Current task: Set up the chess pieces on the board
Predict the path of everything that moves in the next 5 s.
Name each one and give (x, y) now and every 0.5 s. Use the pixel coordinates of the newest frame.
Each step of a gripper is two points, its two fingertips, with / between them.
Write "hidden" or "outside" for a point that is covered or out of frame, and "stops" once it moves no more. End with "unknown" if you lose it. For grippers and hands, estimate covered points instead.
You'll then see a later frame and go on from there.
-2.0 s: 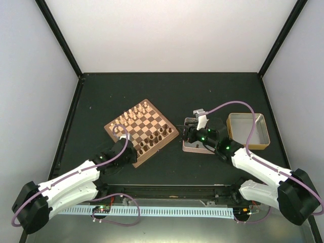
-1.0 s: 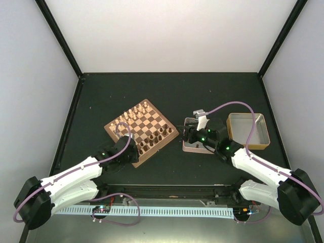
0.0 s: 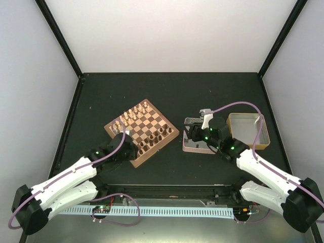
robot's left gripper: (130, 149)/(138, 149) (128, 131)/(140, 133) (131, 118)/(142, 120) (135, 110)/(146, 112) (136, 108)/(147, 111) (133, 110)/(145, 113) (132, 111)/(144, 113) (131, 111)/(143, 114) (129, 114)/(141, 115) (100, 111)/(115, 111) (89, 112)/(104, 111)
robot's right gripper: (183, 125)/(193, 124) (195, 132)/(207, 133) (193, 141)/(205, 140) (186, 140)/(194, 140) (187, 137)/(193, 137) (186, 137)/(191, 142) (185, 135)/(187, 140) (186, 133)/(187, 134) (192, 118)/(193, 119) (149, 126)/(151, 125) (126, 142)/(127, 141)

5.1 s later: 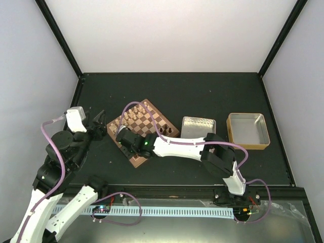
pink metal tin: (198, 135) (198, 135) (198, 135) (198, 135) (198, 135) (198, 135) (199, 133) (200, 129) stops
dark chess pawn: hidden hidden hidden hidden hidden (194, 145) hidden hidden (188, 133) (187, 131) (186, 131)
robot's left gripper: (89, 112)/(105, 111) (86, 113)/(102, 112) (84, 114)/(99, 112) (83, 114)/(99, 112) (111, 117)/(125, 119) (133, 116)/(145, 121) (135, 113)/(147, 117) stops
robot's right gripper: (126, 145)/(127, 144) (129, 149)/(130, 148) (130, 150)/(132, 147) (128, 145)/(132, 142) (167, 124)/(179, 122) (192, 122)/(203, 118) (194, 119)/(202, 115) (210, 117)/(212, 117) (213, 124)/(217, 124) (195, 119)/(206, 120) (186, 128)/(194, 132)

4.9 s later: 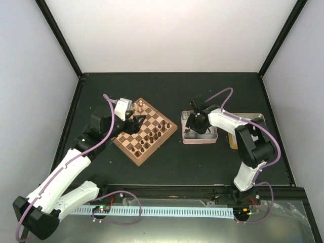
dark chess pawn: (187, 131) hidden hidden hidden hidden hidden hidden (174, 127) (172, 129) hidden hidden
robot's left gripper: (133, 112)/(145, 116) (131, 112)/(143, 116) (130, 112)/(143, 116) (130, 112)/(143, 116) (131, 113)/(143, 117) (133, 114)/(145, 118) (154, 117)/(162, 118) (171, 123)/(175, 122) (173, 127)/(174, 127) (166, 127)/(167, 127) (140, 133)/(142, 133)
robot's right gripper: (187, 126)/(195, 130) (185, 127)/(190, 131) (188, 128)/(191, 129) (185, 130)/(192, 132) (189, 130)/(191, 131) (190, 125)/(193, 125) (181, 121)/(183, 120) (173, 129)/(174, 127) (172, 131)/(173, 130) (171, 131)/(177, 125) (172, 131)/(180, 125)

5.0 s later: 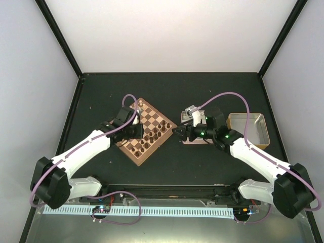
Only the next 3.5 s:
robot's left gripper: (141, 131)/(143, 131) (137, 140)/(139, 140) (138, 142)/(139, 142) (137, 143)/(140, 143) (134, 141)/(141, 141) (116, 122)/(134, 124) (86, 126)/(108, 129) (76, 132)/(97, 134)
robot's right gripper: (172, 130)/(180, 125) (172, 130)/(180, 126) (171, 131)/(179, 127) (171, 132)/(179, 128) (172, 131)/(180, 128) (194, 116)/(208, 116) (231, 118)/(252, 124) (242, 124)/(263, 131)

